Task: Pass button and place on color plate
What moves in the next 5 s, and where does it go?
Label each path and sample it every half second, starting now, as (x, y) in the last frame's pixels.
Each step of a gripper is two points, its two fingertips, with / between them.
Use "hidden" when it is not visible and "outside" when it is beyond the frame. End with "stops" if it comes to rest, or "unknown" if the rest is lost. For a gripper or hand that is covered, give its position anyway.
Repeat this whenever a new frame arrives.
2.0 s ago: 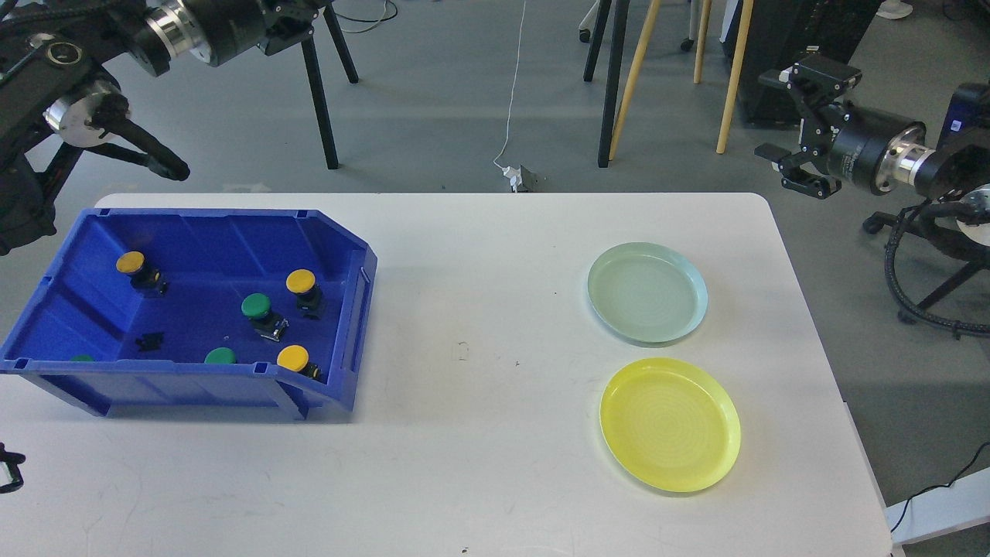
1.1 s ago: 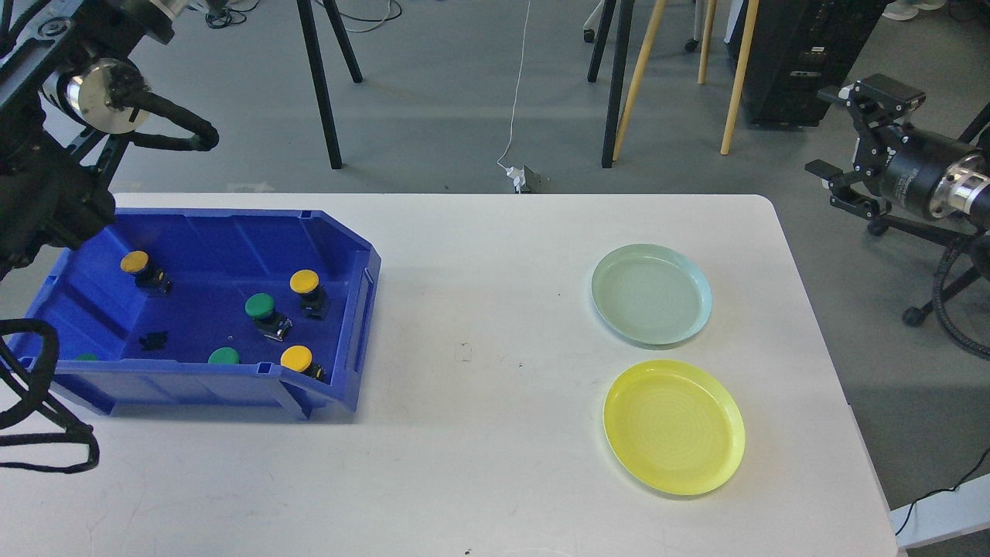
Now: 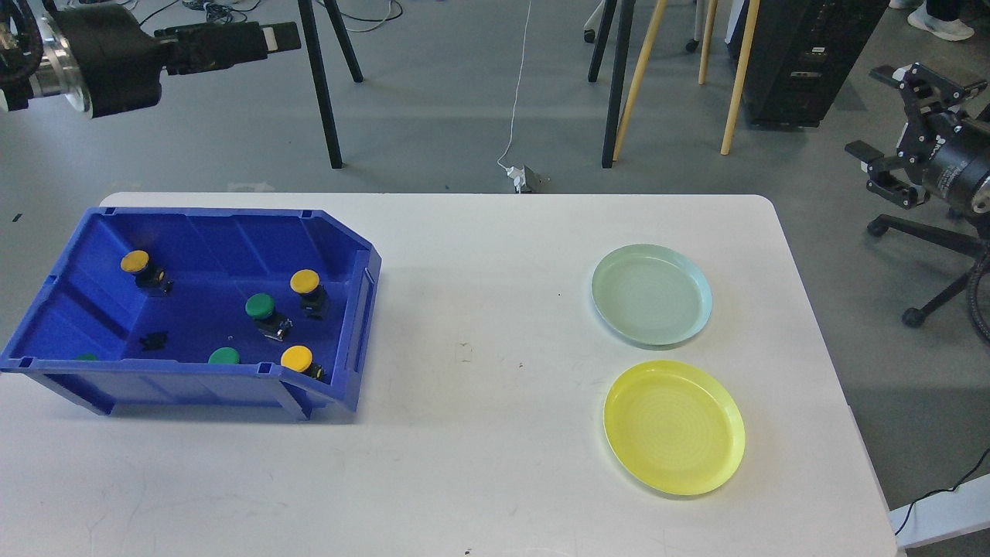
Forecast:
green push button: (268, 317) (268, 317) (268, 317) (268, 317) (269, 316) (270, 316) (270, 315) (257, 304) (221, 280) hidden hidden
robot's left gripper: (284, 56)/(236, 61) (240, 256)/(187, 224) (265, 284)/(215, 256) (277, 308)/(230, 278) (276, 309)/(236, 286) (269, 314)/(235, 293) (263, 314)/(242, 301) (257, 307)/(239, 295) (209, 261)/(188, 251) (212, 13)/(194, 18) outside
robot's right gripper: (878, 71)/(853, 141) (885, 48)/(857, 120) (874, 54)/(849, 125) (868, 61)/(844, 132) (867, 66)/(844, 136) (867, 67)/(844, 137) (866, 69)/(845, 138) (864, 72)/(843, 142) (824, 78)/(806, 145) (725, 46)/(710, 116) (614, 56)/(596, 129)

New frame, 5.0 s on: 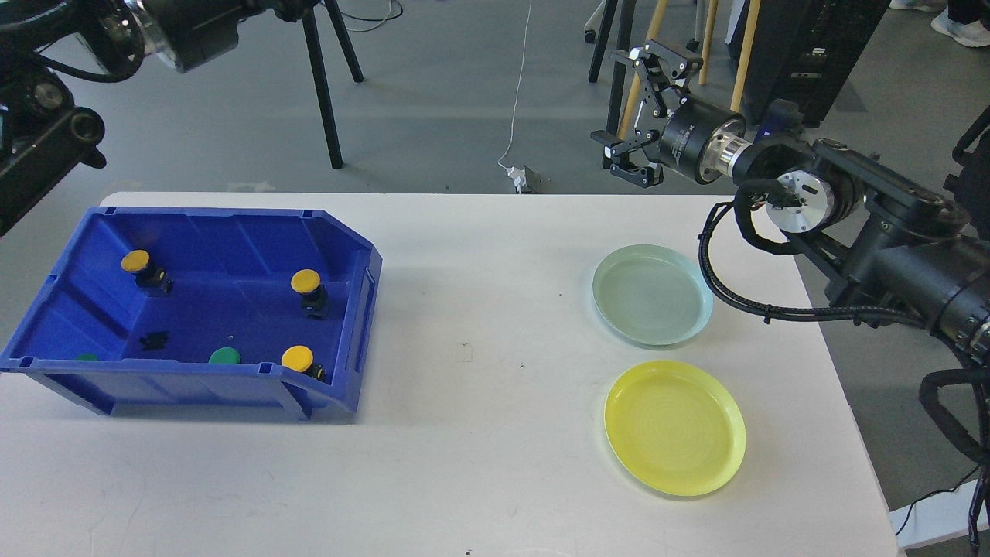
green push button: hidden (411, 32) (425, 32) (447, 28) (451, 20) (451, 15) (449, 13) stops
robot's left gripper: outside (394, 22)/(373, 10) (409, 40)/(388, 27) (440, 38)/(419, 24) (451, 36)/(431, 24) (438, 21)/(421, 12) (435, 17)/(418, 8) stops
robot's right gripper: (613, 56)/(595, 129) (536, 30)/(522, 109) (506, 38)/(494, 116) (485, 17)/(474, 99) outside/(460, 79) (479, 4)/(466, 88) outside/(485, 78) outside/(482, 75) outside/(470, 48) outside/(455, 20) outside/(444, 25)

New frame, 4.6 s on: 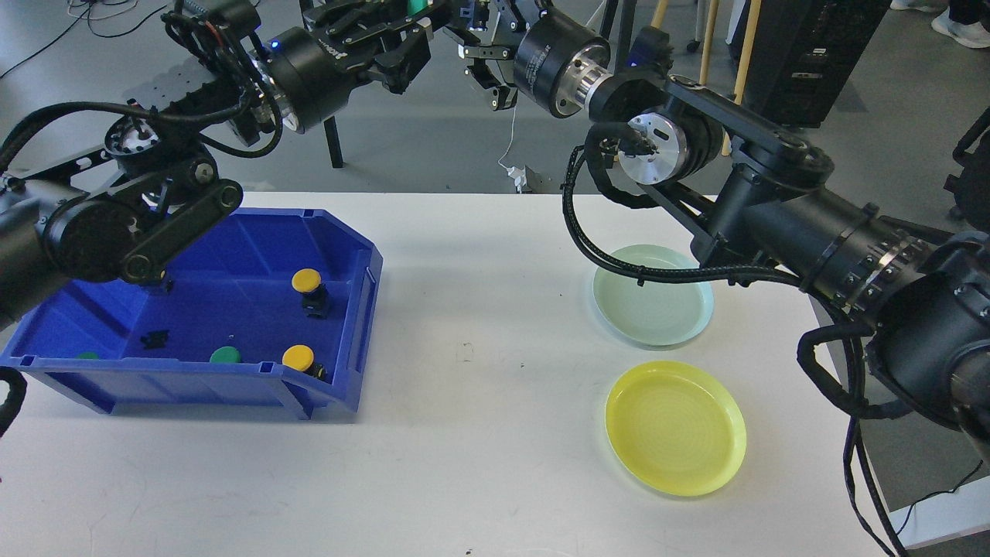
green push button: (447, 9) (445, 9) (443, 9) (517, 59) (625, 155) (659, 269) (623, 290) (614, 286) stops
robot's left gripper: (431, 14)/(414, 6) (431, 13)/(414, 5) (439, 23)/outside (438, 19)/outside outside outside outside (226, 158)/(170, 145) (255, 282)/(204, 261) (312, 298)/(263, 281) (320, 293)/(273, 277)
robot's right gripper: outside/(446, 18) (448, 1)/(445, 20) (445, 2)/(443, 11) outside/(469, 9) (646, 159)/(644, 169) (678, 255)/(680, 287) (667, 235)/(670, 288) (733, 144)/(724, 204) (758, 121)/(748, 183) (768, 125)/(758, 187) (768, 129)/(759, 191)

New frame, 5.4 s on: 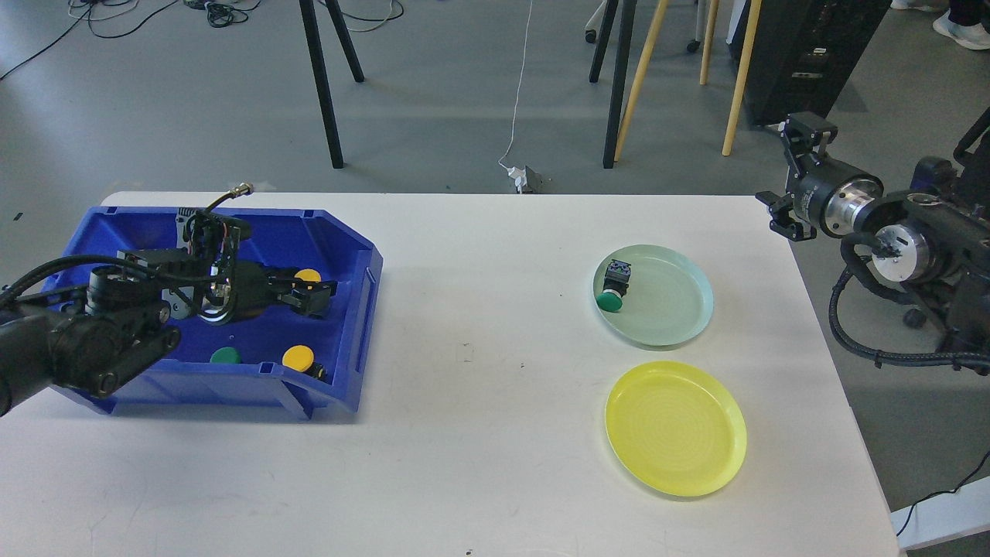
yellow push button: (311, 292) (266, 285) (211, 235) (247, 107) (361, 45) (389, 46) (418, 46) (425, 47) (426, 46) stops
robot's left gripper: (318, 288)/(297, 281) (291, 282)/(280, 278) (196, 264)/(183, 260) (237, 59)/(224, 58) (358, 28)/(349, 28) (381, 21)/(372, 19) (417, 38)/(408, 34) (417, 37)/(409, 34) (419, 37)/(410, 33) (425, 37)/(416, 34) (437, 49)/(387, 26)
robot's right gripper: (769, 131)/(760, 192) (772, 133)/(763, 194) (750, 144)/(743, 203) (720, 113)/(712, 174) (603, 46)/(584, 116) (495, 75)/(474, 149) (475, 33)/(457, 114) (453, 29)/(438, 103) (451, 27)/(437, 89) (437, 42)/(432, 67) (433, 48)/(431, 61)

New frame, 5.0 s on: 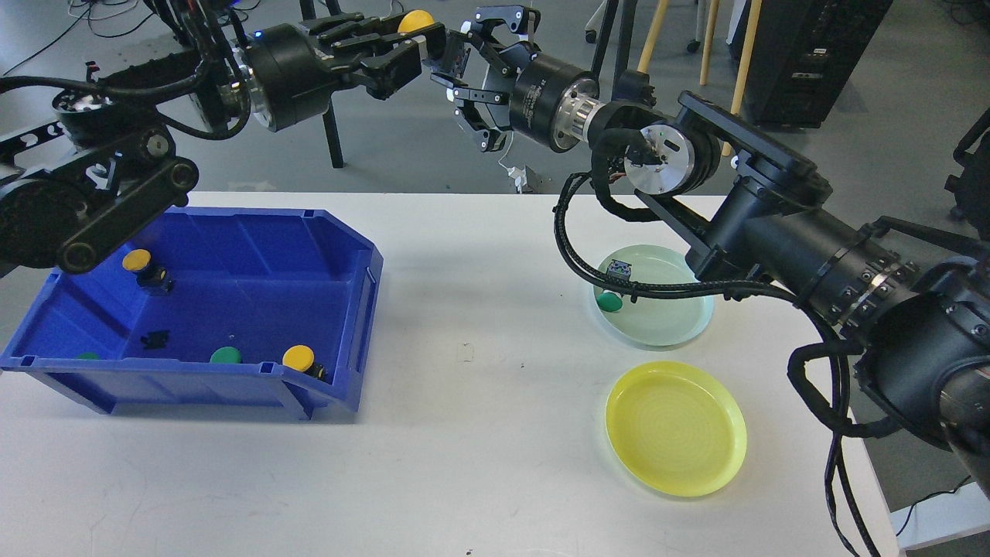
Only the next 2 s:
yellow push button: (433, 43) (438, 43) (591, 190) (682, 361) (708, 435)
robot's left gripper: (437, 46)/(386, 24) (418, 46)/(365, 27) outside outside outside
robot's right gripper: (433, 47)/(431, 60) (442, 45)/(440, 59) (585, 172)/(586, 184) (689, 357)/(694, 368) (707, 397)/(734, 442)

